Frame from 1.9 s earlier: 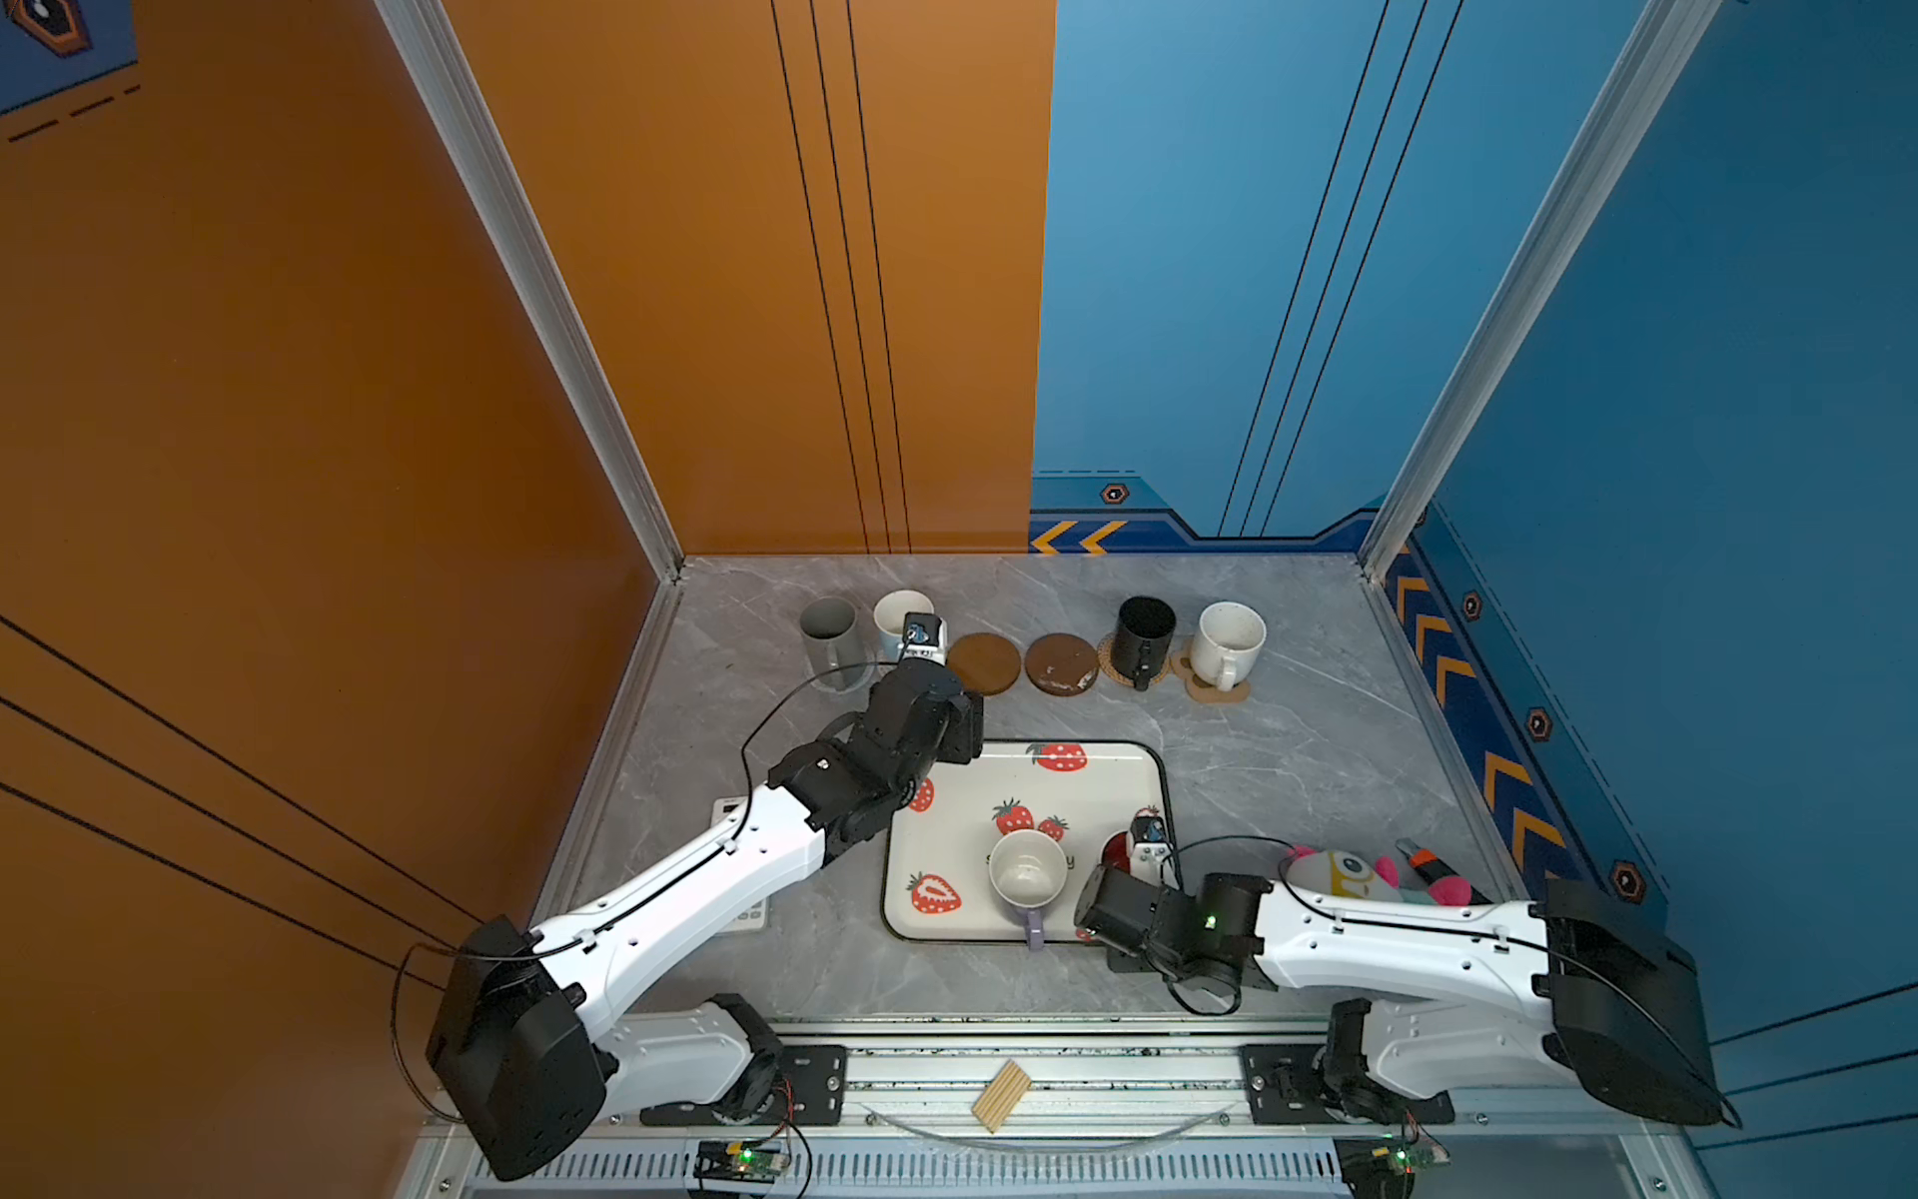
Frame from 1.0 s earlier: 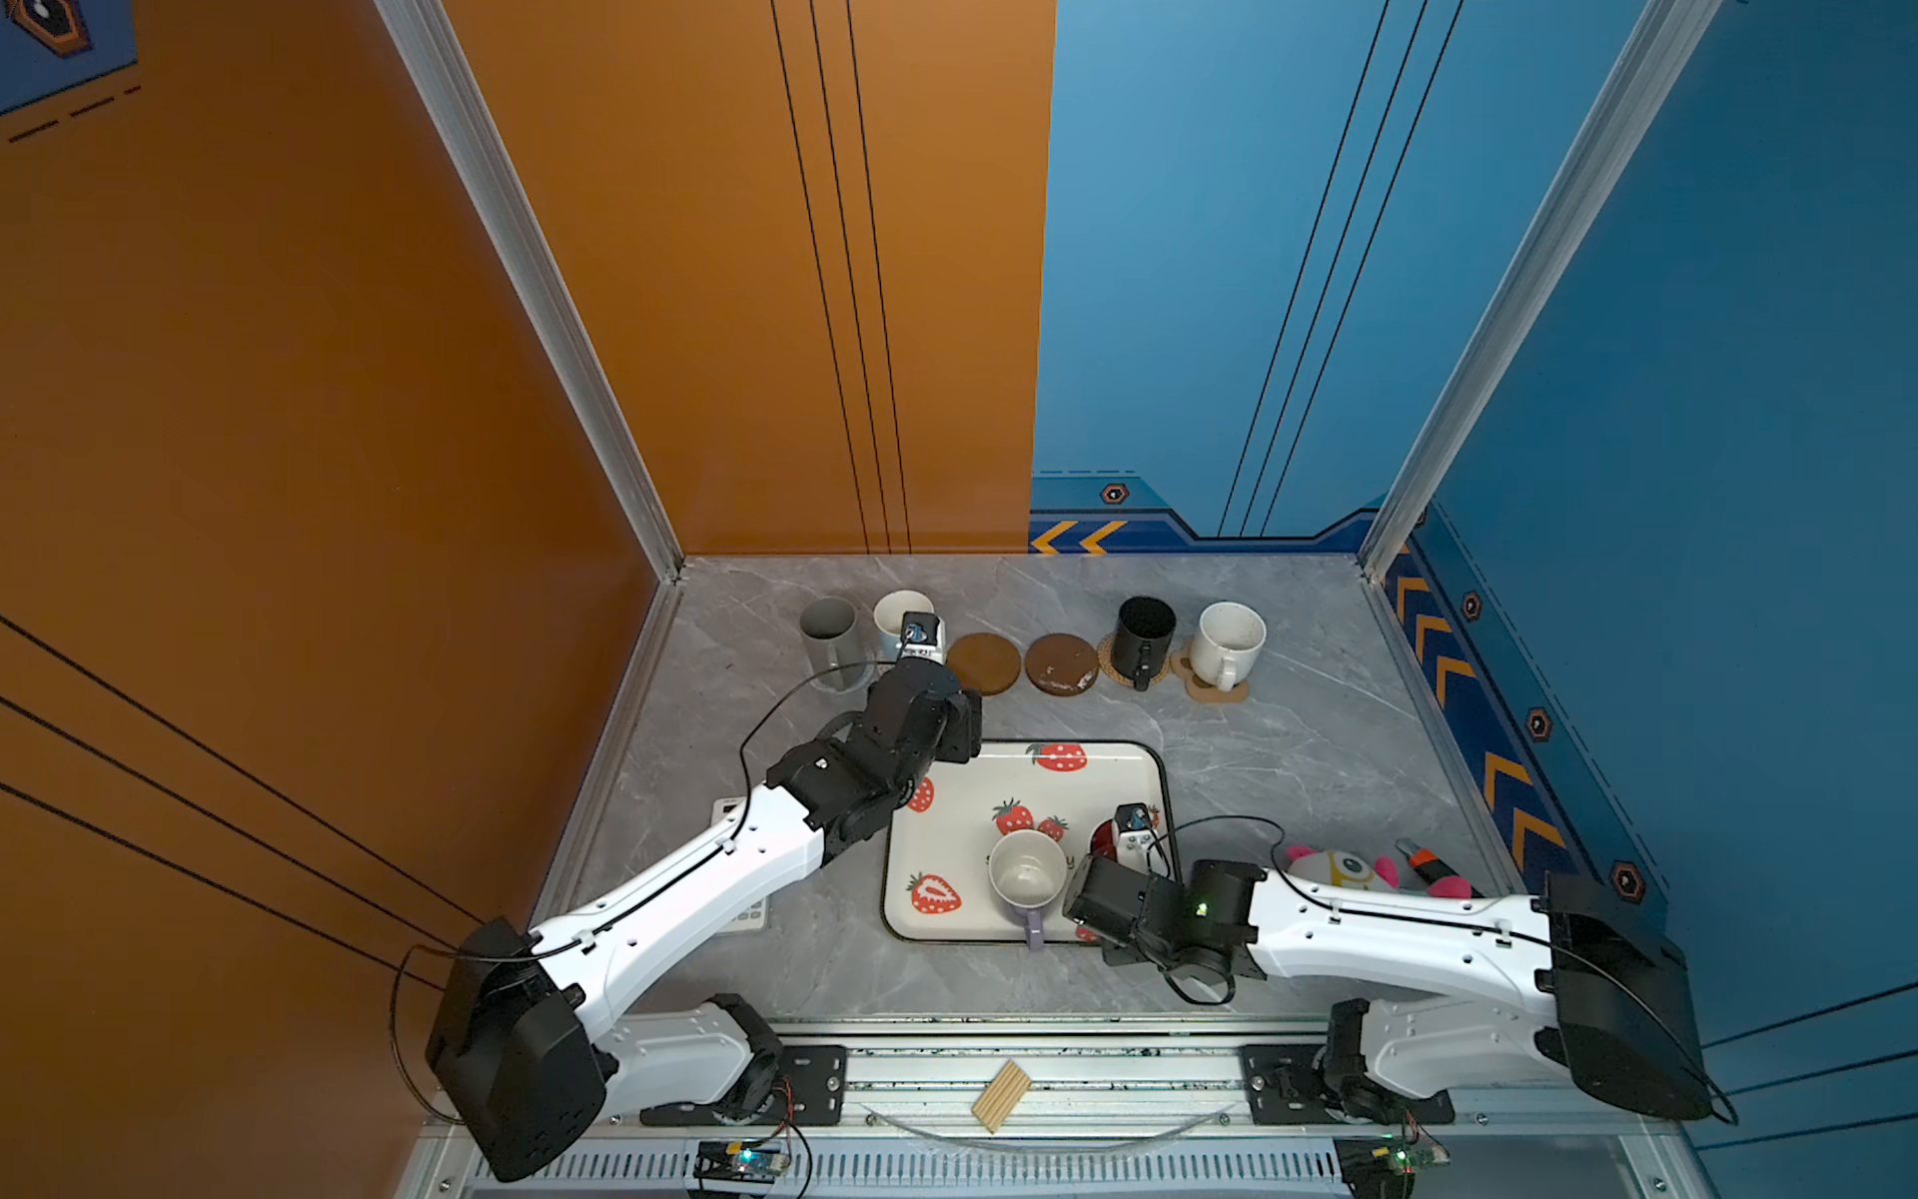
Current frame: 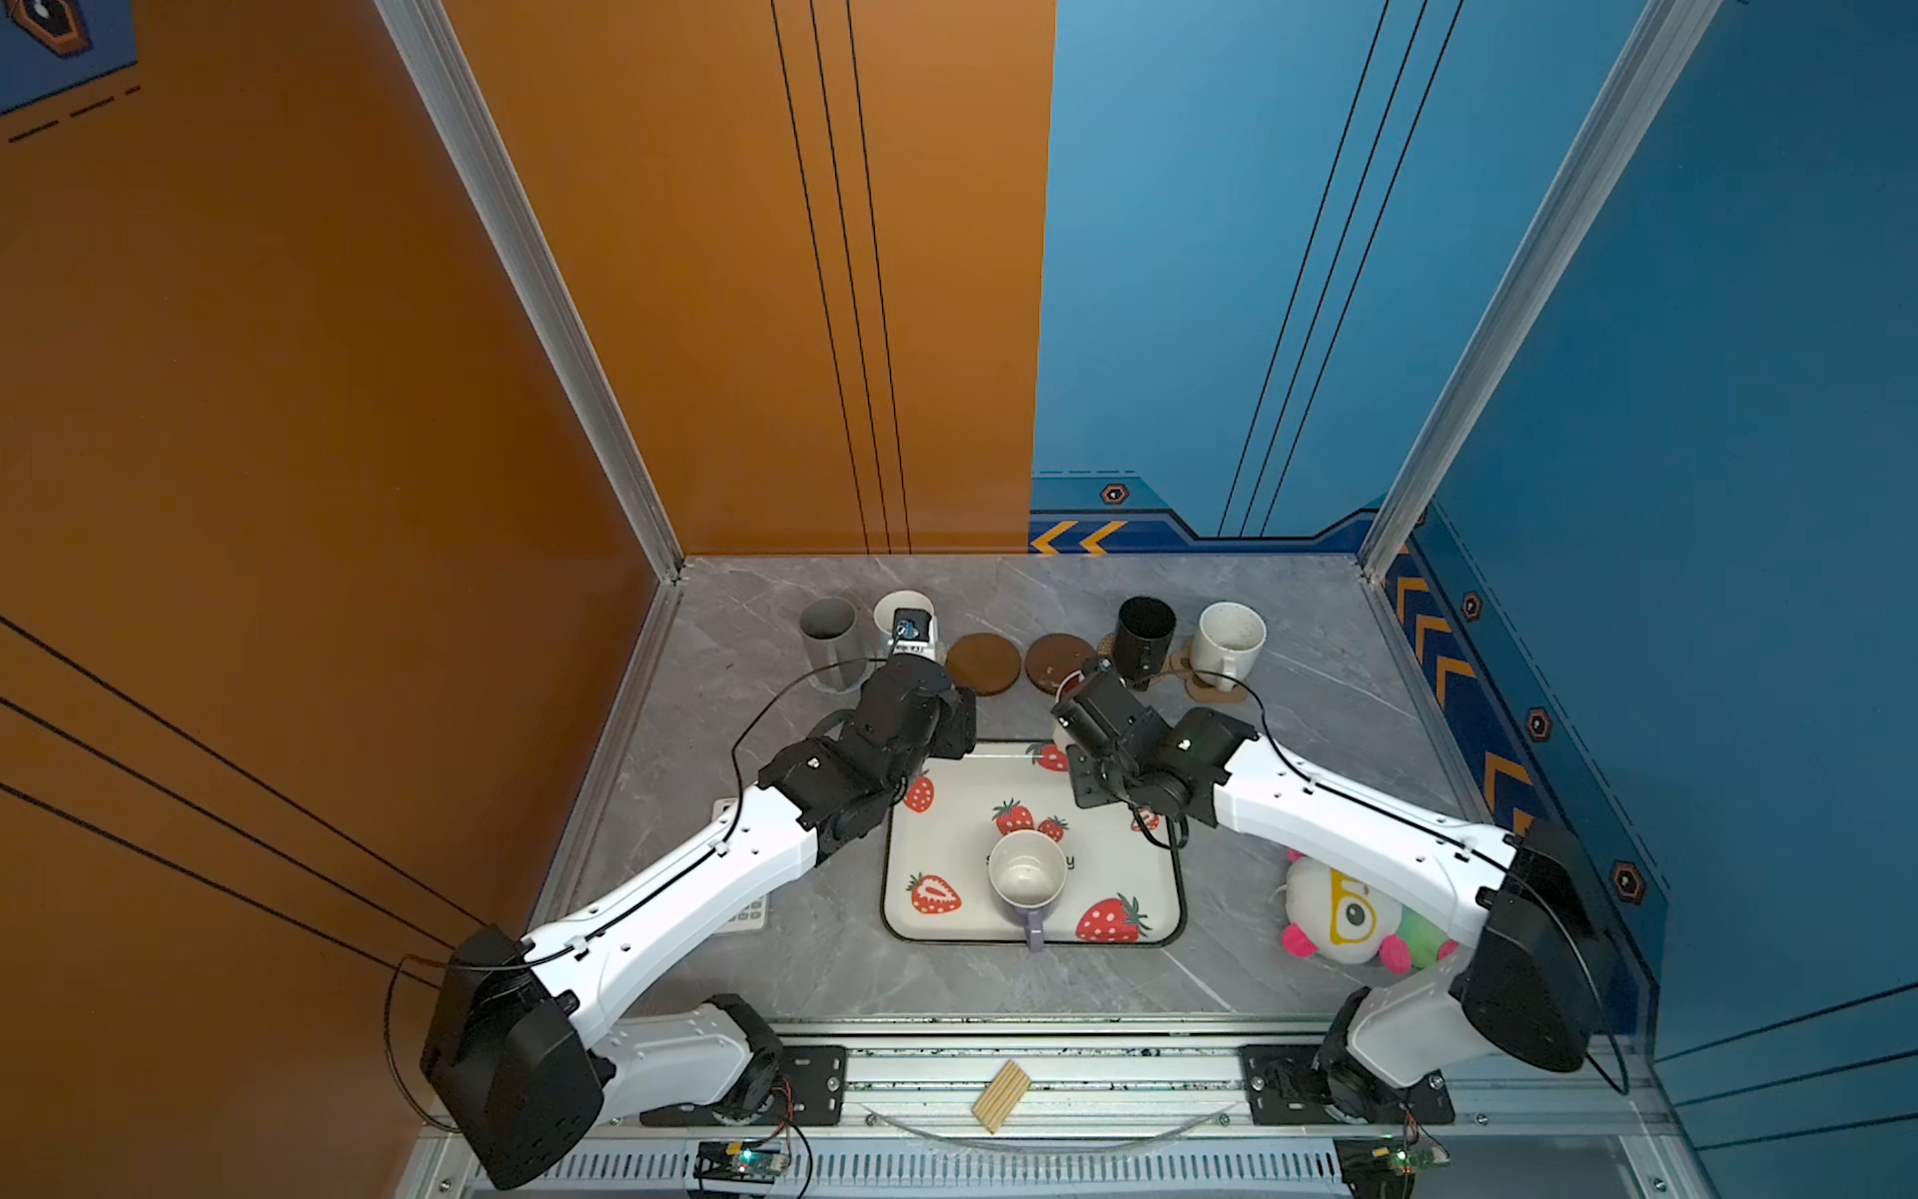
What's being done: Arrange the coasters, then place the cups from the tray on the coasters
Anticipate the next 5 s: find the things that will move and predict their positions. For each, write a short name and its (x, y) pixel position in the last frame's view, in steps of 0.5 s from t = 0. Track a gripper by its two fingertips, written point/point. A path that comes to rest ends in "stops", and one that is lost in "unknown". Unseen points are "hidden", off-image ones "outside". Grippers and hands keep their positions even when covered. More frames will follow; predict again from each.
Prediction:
white mug with red interior: (1079, 713) (1062, 668) (1062, 648) stops
robot's left gripper: (910, 686)/(968, 690) (898, 682)/(957, 685) (893, 684)/(952, 687) (892, 684)/(951, 686) (893, 685)/(952, 687) (896, 687)/(954, 690) (896, 688)/(955, 691) (895, 690)/(953, 693) (889, 685)/(948, 687) (929, 671)/(987, 679) (972, 763)/(1027, 792)
robot's right gripper: (1093, 764)/(1102, 762) (1067, 709)/(1075, 707) (1065, 686)/(1073, 685) (1066, 684)/(1073, 683) (1063, 676)/(1071, 675) (1066, 681)/(1074, 680) (1066, 679)/(1075, 678) (1054, 678)/(1087, 676) (1066, 655)/(1115, 653) (1051, 668)/(1106, 670) (1187, 684)/(1244, 706)

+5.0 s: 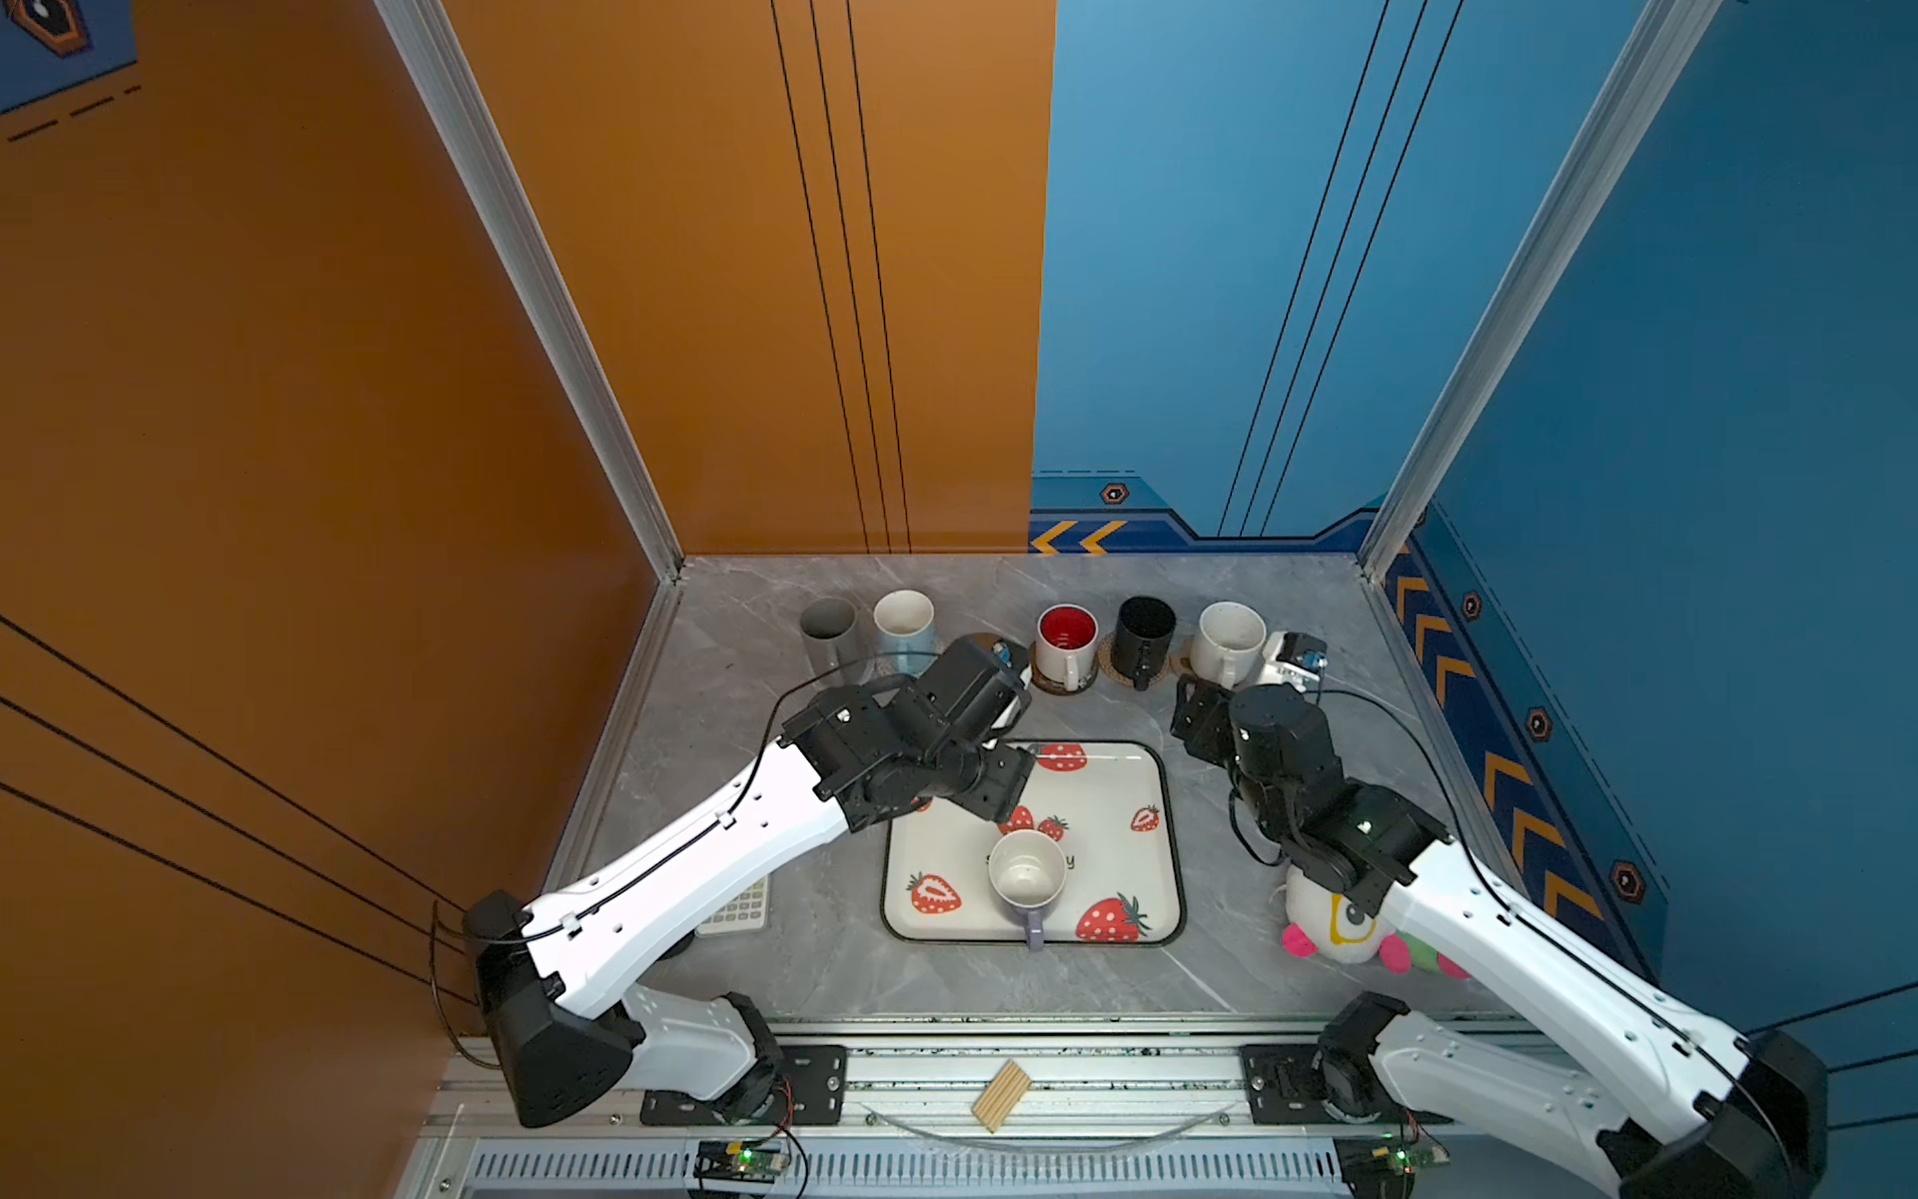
robot's left gripper: (970, 754)/(1025, 783) (1021, 884)/(1071, 930) (989, 939)/(1041, 978) (1000, 917)/(1052, 947) (992, 899)/(1036, 920) (1001, 898)/(1034, 915) (1006, 911)/(1034, 927) stops

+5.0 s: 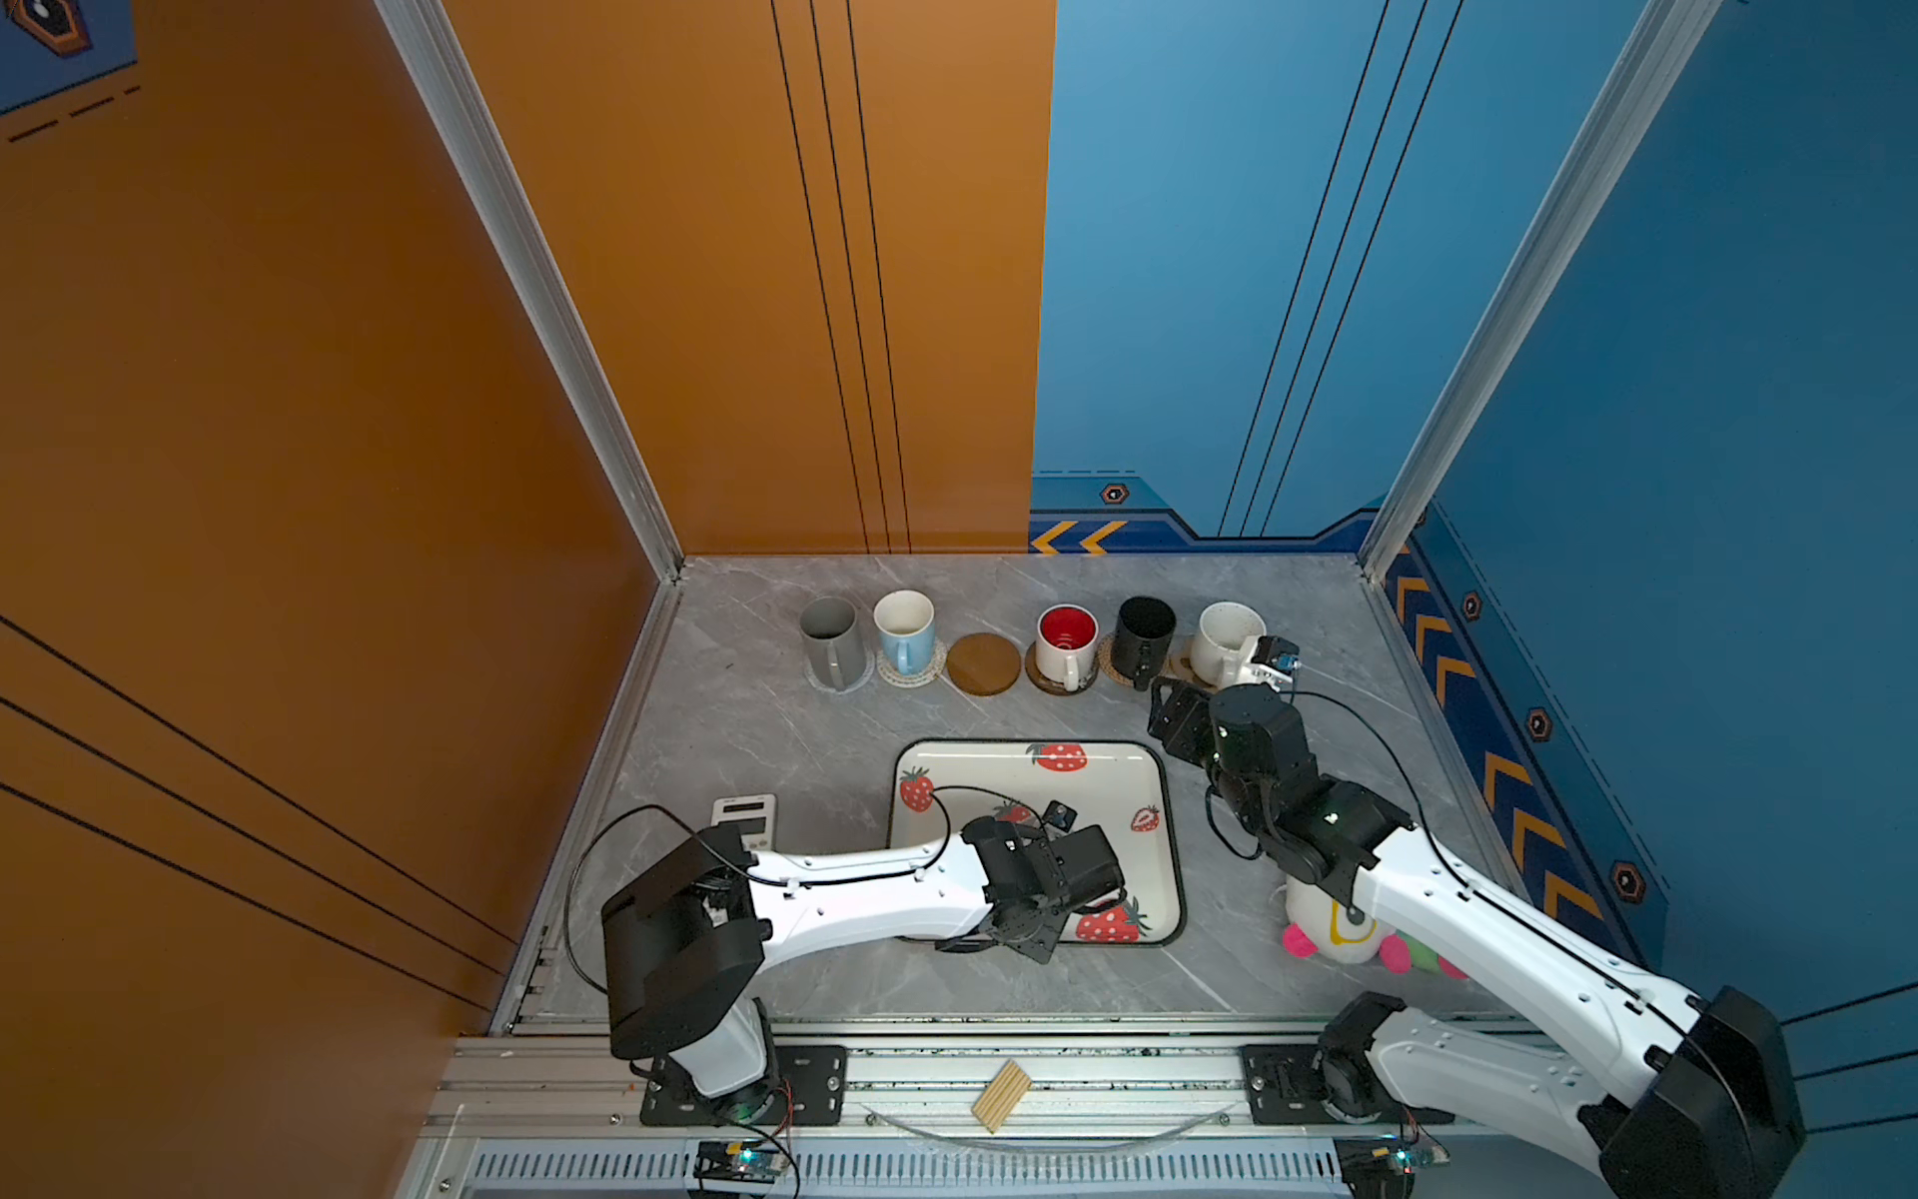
robot's left gripper: (1013, 914)/(1023, 920) (1011, 899)/(1022, 904) (997, 865)/(1007, 869) (992, 838)/(1002, 842) (993, 811)/(1004, 815) (1001, 782)/(1011, 785) (997, 758)/(1007, 760) (981, 730)/(991, 732) (978, 708)/(987, 710) (977, 690)/(986, 691) (976, 679)/(985, 680)

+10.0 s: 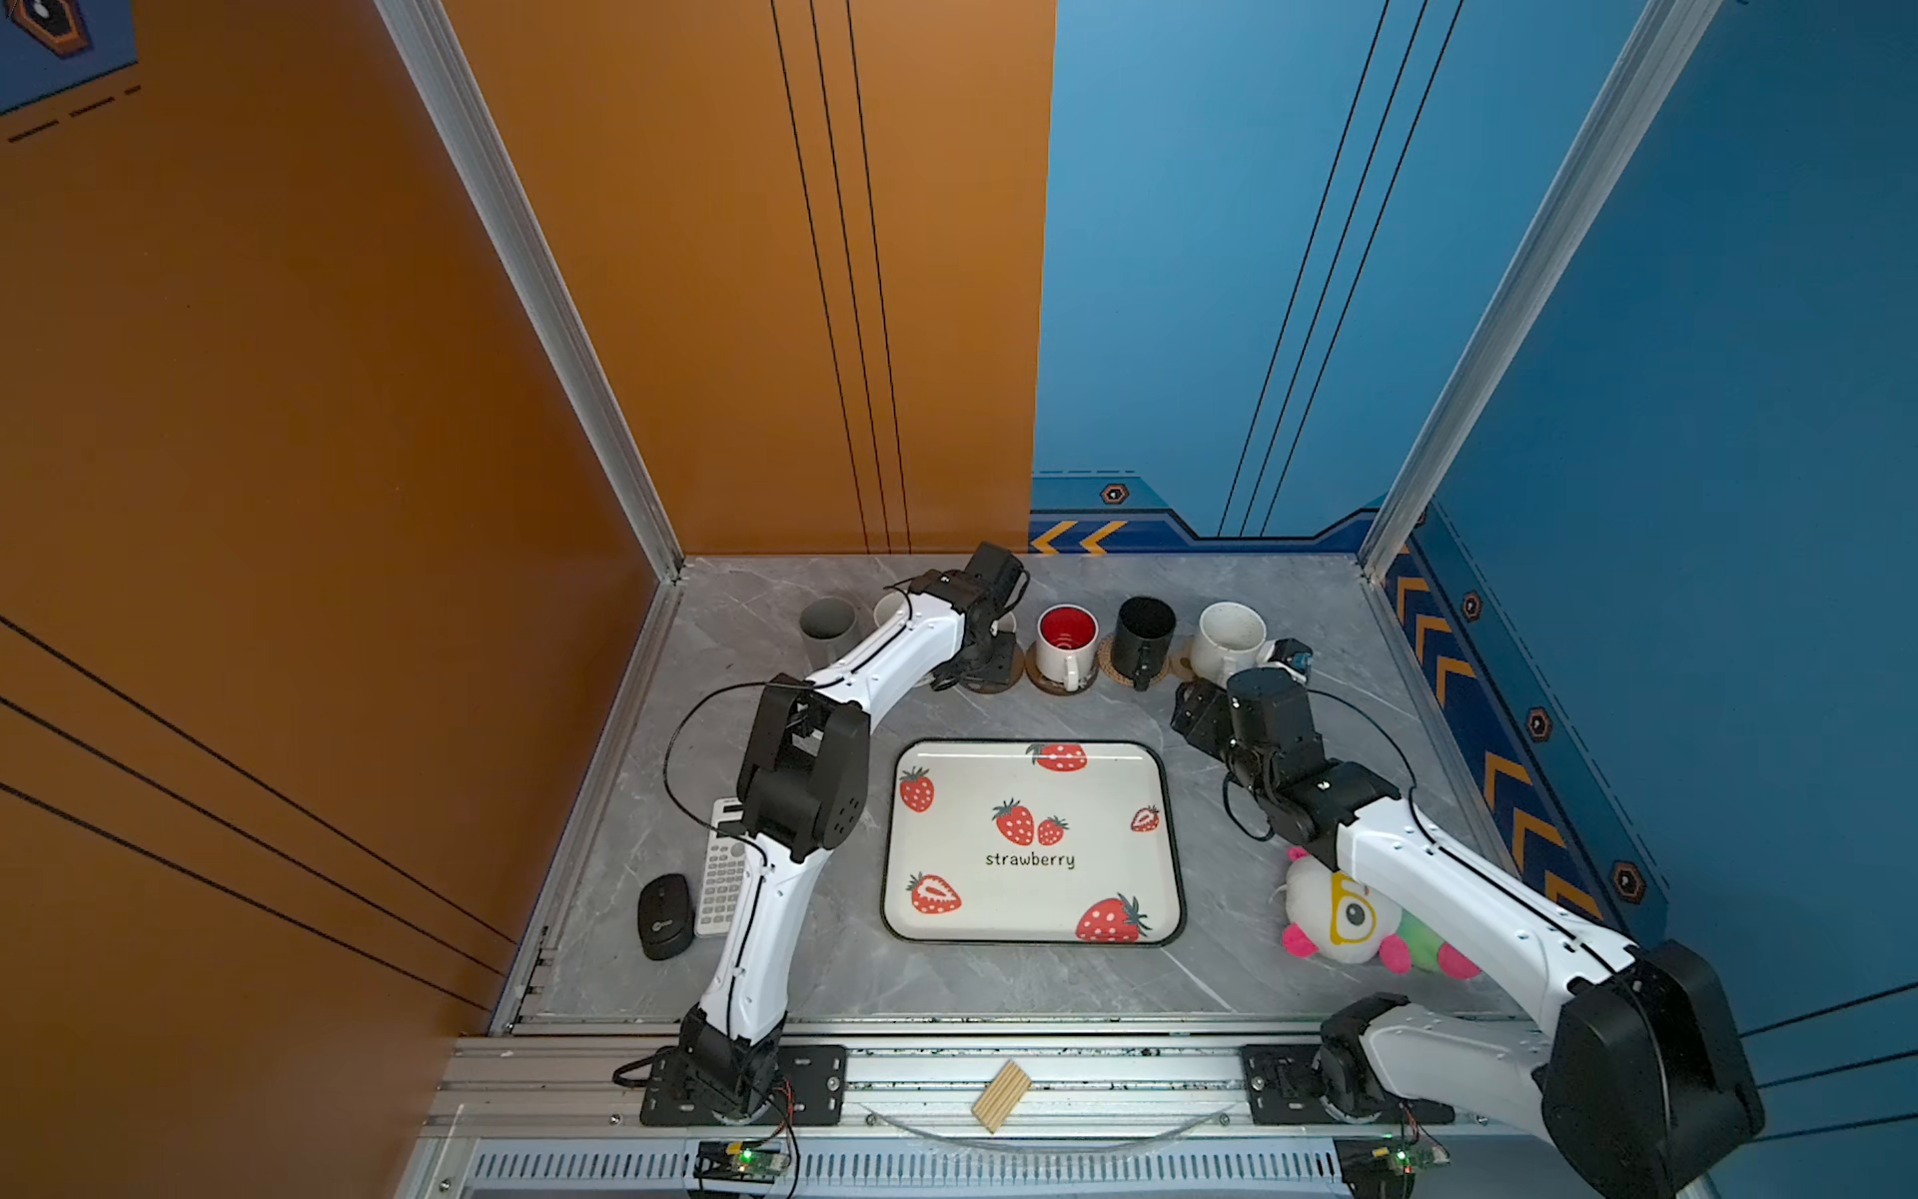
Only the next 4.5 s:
robot's left gripper: (964, 672)/(1003, 677) (966, 659)/(1015, 666) (930, 657)/(1002, 670) (839, 670)/(921, 683) (745, 736)/(828, 734) stops
robot's right gripper: (1184, 690)/(1235, 717) (1187, 685)/(1248, 718) (1193, 693)/(1260, 728) (1225, 689)/(1298, 721) (1276, 719)/(1363, 740) (1288, 740)/(1374, 760) (1270, 749)/(1350, 764) (1259, 722)/(1337, 736) (1249, 716)/(1324, 725) (1249, 711)/(1323, 720)

